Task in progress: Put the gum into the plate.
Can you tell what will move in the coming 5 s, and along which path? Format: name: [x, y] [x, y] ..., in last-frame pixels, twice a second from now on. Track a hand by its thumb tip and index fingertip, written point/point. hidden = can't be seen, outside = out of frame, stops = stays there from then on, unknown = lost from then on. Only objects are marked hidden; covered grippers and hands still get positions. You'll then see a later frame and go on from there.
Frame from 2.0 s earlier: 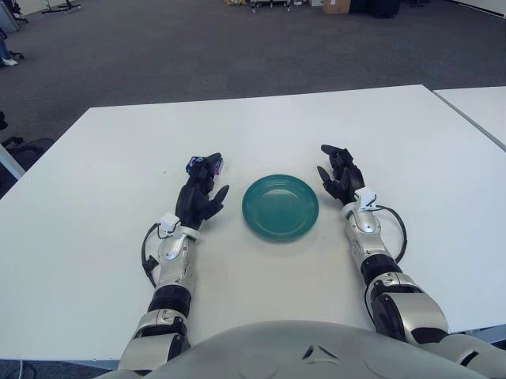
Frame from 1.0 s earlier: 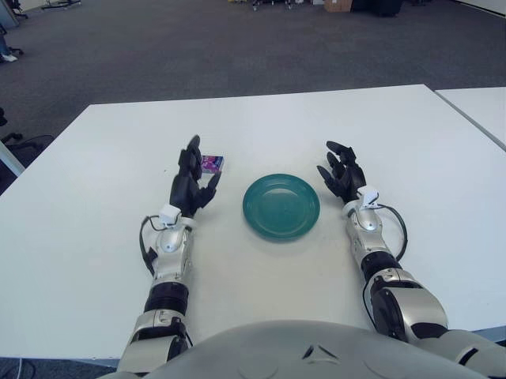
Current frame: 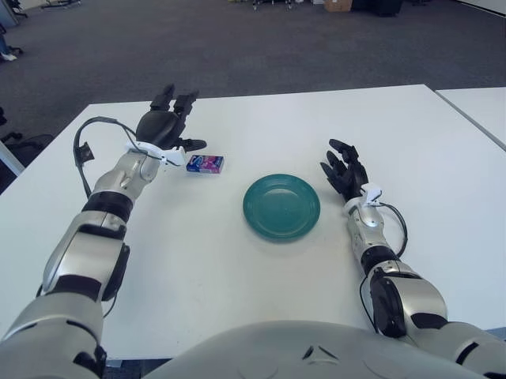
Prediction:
left robot hand: [206, 144]/[198, 92] [204, 159]/[203, 118] [209, 172]/[210, 140] [215, 179]/[215, 150] [217, 180]/[216, 153] [219, 181]/[215, 154] [218, 181]/[213, 153] [219, 180]/[213, 153] [221, 179]/[213, 154] [221, 174]/[213, 154] [221, 171]/[213, 155]
right robot hand: [320, 163]/[330, 141] [324, 160]/[331, 139] [326, 159]/[332, 139] [327, 157]/[332, 139] [329, 157]/[333, 139] [330, 156]/[333, 139] stops

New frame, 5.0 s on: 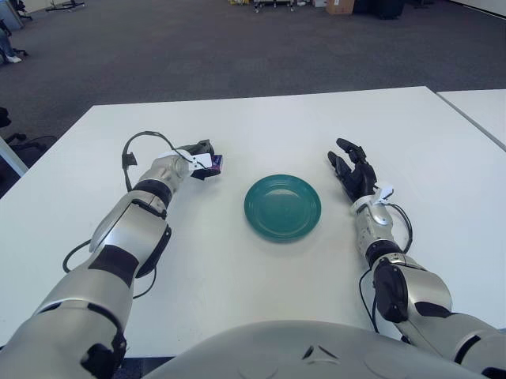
blue and pink gum pack: [205, 163] [206, 165] [207, 166] [209, 166] [211, 168] [214, 170] [217, 176] stops
left robot hand: [221, 171]/[213, 155] [221, 170]/[215, 156] [222, 170]/[216, 157] [223, 171]/[216, 157] [225, 173]/[218, 159] [227, 174]/[222, 160] [232, 177]/[227, 166] [238, 182]/[231, 169] [239, 184]/[232, 170] [237, 188]/[232, 167] [235, 191]/[233, 164]
right robot hand: [329, 152]/[337, 140] [329, 152]/[338, 140] [329, 152]/[338, 140] [330, 152]/[339, 140] [333, 152]/[342, 140] [335, 152]/[344, 140] [339, 152]/[347, 140] stops

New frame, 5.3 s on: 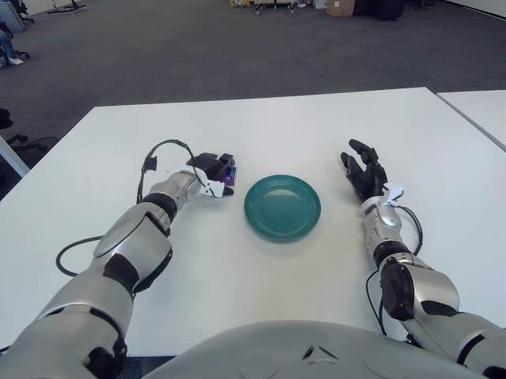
blue and pink gum pack: [219, 174] [216, 172] [214, 171] [211, 170] [206, 171] [204, 164] [225, 158] [247, 179] [266, 196] [272, 202] [273, 205]
left robot hand: [233, 193]/[233, 163] [230, 190]/[231, 162] [227, 188]/[230, 162] [225, 186]/[228, 161] [219, 187]/[224, 163] [214, 180]/[225, 159] [232, 171]/[249, 155] [253, 188]/[268, 181] [269, 207]/[286, 204] [274, 214]/[290, 213] [275, 219]/[292, 217]

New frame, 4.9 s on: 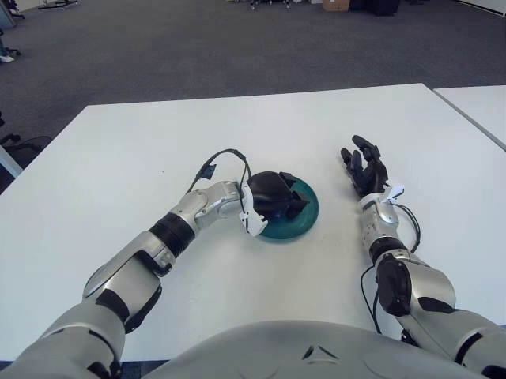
left robot hand: [275, 218]/[290, 218] [277, 223]/[298, 212] [277, 225]/[306, 201] [273, 215]/[309, 163] [265, 168]/[268, 112] [235, 154]/[222, 116] [210, 162]/[192, 136] [217, 168]/[200, 136] [213, 182]/[202, 145] [204, 197]/[202, 158] [201, 203]/[207, 166]
right robot hand: [342, 148]/[353, 137] [338, 149]/[348, 137] [336, 149]/[345, 137] [336, 150]/[344, 137] [333, 150]/[340, 137] [332, 150]/[341, 137] [330, 152]/[330, 141] [325, 162]/[320, 141] [319, 176]/[312, 153] [313, 190]/[305, 167] [317, 193]/[308, 169]

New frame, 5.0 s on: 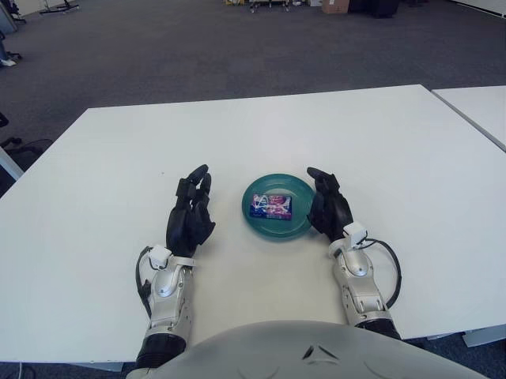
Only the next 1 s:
left robot hand: [201, 203]/[207, 166] [205, 197]/[207, 170] [213, 186]/[205, 171]
right robot hand: [317, 193]/[308, 169] [317, 187]/[309, 164] [318, 178]/[311, 159]

